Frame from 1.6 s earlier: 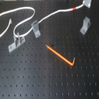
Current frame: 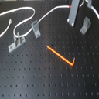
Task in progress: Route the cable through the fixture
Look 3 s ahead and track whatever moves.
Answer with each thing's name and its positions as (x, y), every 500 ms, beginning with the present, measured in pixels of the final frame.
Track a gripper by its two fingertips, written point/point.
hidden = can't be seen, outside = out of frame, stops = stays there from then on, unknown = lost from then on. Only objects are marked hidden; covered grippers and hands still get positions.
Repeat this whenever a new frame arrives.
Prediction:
white cable with red marker: (41, 20) (41, 19) (41, 18) stops
robot gripper: (89, 8)/(91, 7) (86, 11)/(87, 10) (82, 14)/(84, 13) (79, 16)/(81, 15) (80, 16)/(81, 15) (81, 17)/(82, 16) (79, 17)/(81, 16)

